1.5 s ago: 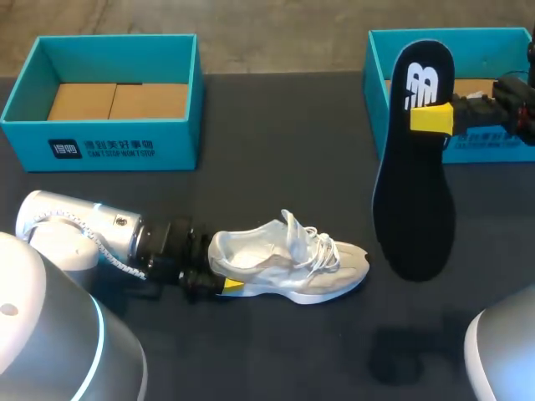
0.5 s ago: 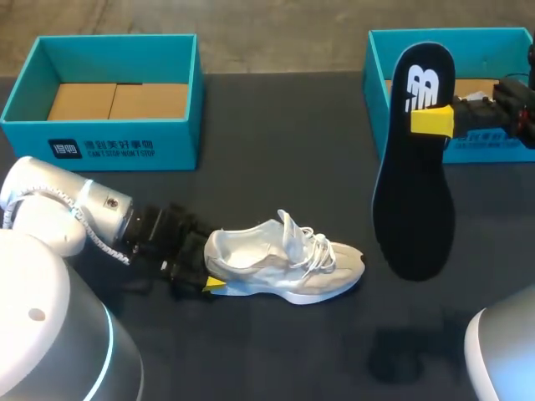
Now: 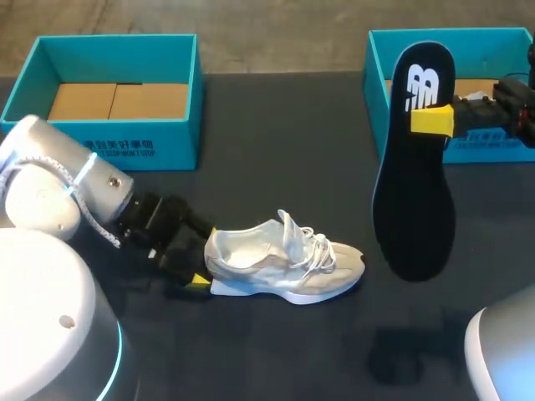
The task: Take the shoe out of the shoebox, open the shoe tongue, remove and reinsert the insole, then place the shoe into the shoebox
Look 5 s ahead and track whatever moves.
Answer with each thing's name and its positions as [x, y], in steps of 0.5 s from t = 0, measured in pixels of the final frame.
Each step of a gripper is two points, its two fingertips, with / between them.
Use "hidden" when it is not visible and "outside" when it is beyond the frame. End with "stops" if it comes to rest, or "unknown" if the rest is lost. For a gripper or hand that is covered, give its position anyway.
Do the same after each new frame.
robot's left gripper: [220, 247]/[207, 283] [206, 245]/[191, 279] [205, 235]/[188, 269] [212, 236]/[196, 270] [224, 210]/[209, 245] [241, 206]/[226, 241] [262, 207]/[249, 241] [269, 210]/[259, 245] [268, 231]/[262, 254] [263, 242]/[262, 244] [263, 232]/[262, 234]

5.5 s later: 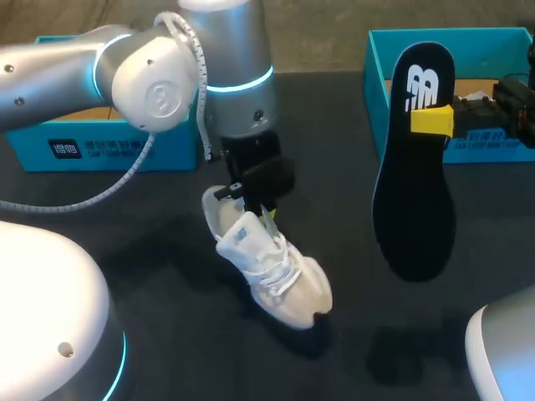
white sneaker: [267, 257] [250, 266] [252, 277] [259, 290] [265, 295] [271, 300] stops
robot's left gripper: [265, 224]/[262, 225] [258, 236]/[255, 236] [264, 246]/[261, 246] [273, 269]/[270, 269] [285, 277]/[282, 277] [317, 259]/[293, 263] [333, 208]/[288, 229] [323, 160]/[288, 194] [305, 133]/[287, 175] [294, 121]/[291, 164] [287, 117]/[287, 159]

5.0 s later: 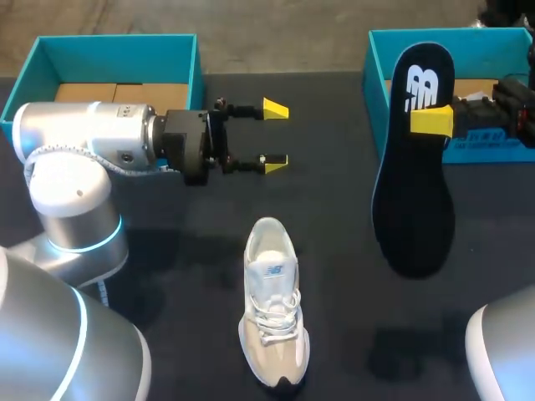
black and blue insole: [415, 164] [402, 132] [389, 100] [375, 68] [371, 93] [366, 110] [349, 121] [334, 124] stops
robot's left gripper: [287, 117]/[287, 159] [287, 116]/[287, 158] [287, 116]/[287, 158] [287, 116]/[287, 158] [287, 116]/[287, 158] [287, 116]/[286, 158] [287, 116]/[286, 158] [287, 116]/[286, 158] [297, 111]/[297, 149] [315, 120]/[315, 138] [325, 127]/[324, 136]
robot's right gripper: [410, 122]/[410, 121] [411, 95]/[411, 95] [380, 40]/[380, 40] [361, 21]/[361, 22] [358, 52]/[358, 53] [353, 66]/[353, 67] [340, 80]/[340, 81] [316, 83]/[316, 84] stops

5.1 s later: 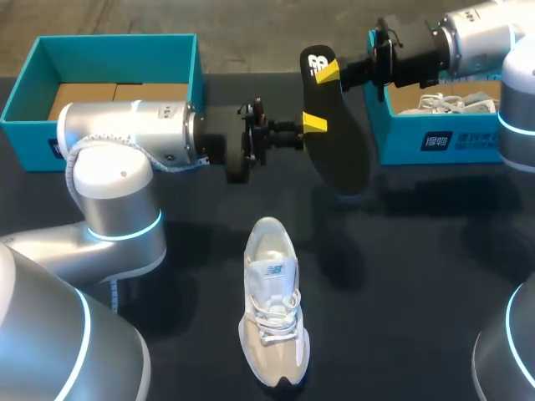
black and blue insole: [334, 122] [319, 123] [305, 125] [283, 121] [268, 117] [268, 119] [263, 119] [252, 115] [245, 132] [245, 151] [252, 150]
robot's left gripper: [326, 128]/[326, 134] [330, 128]/[330, 130] [304, 126]/[304, 128] [273, 121]/[273, 125] [256, 114]/[256, 117] [261, 120]/[260, 123] [261, 117]/[261, 120] [245, 100]/[244, 101] [236, 117]/[235, 117] [235, 126]/[235, 124] [243, 124]/[243, 121]
robot's right gripper: [316, 81]/[316, 82] [317, 75]/[318, 85] [327, 72]/[331, 107] [332, 84]/[334, 120] stops

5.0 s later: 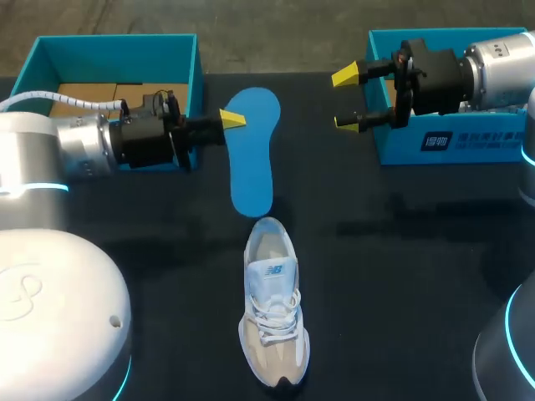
black and blue insole: [252, 150] [262, 149] stops
robot's left gripper: [243, 124]/[243, 121] [254, 123]/[254, 120] stops
robot's right gripper: [332, 85]/[335, 121] [332, 86]/[335, 121] [312, 51]/[334, 87] [277, 2]/[318, 38] [243, 11]/[301, 29] [219, 27]/[281, 29] [213, 23]/[276, 22] [253, 29]/[313, 41] [271, 42]/[322, 67] [287, 60]/[323, 95] [310, 73]/[325, 115]

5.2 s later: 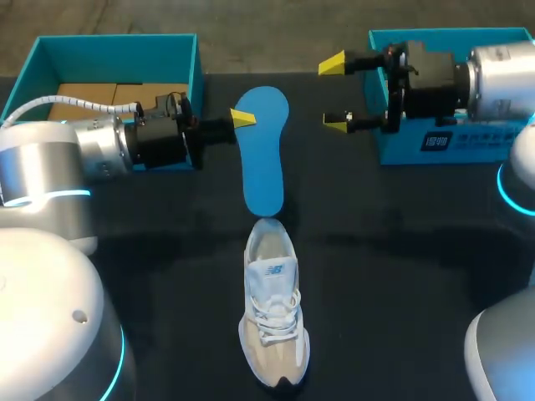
black and blue insole: [262, 149] [262, 149] [263, 146] [247, 96] [241, 87] [244, 90] [245, 96] [243, 102] [252, 106] [263, 110] [273, 114]
robot's left gripper: [254, 122]/[254, 119] [254, 122]/[254, 119] [255, 119]/[255, 116] [239, 75]/[238, 73] [233, 81]/[232, 81] [237, 92]/[237, 94] [236, 100]/[236, 103] [234, 104]/[234, 107] [244, 116]/[244, 118] [256, 113]/[256, 115] [265, 120]/[265, 122]
robot's right gripper: [319, 73]/[323, 116] [332, 75]/[322, 121] [340, 72]/[330, 119] stops

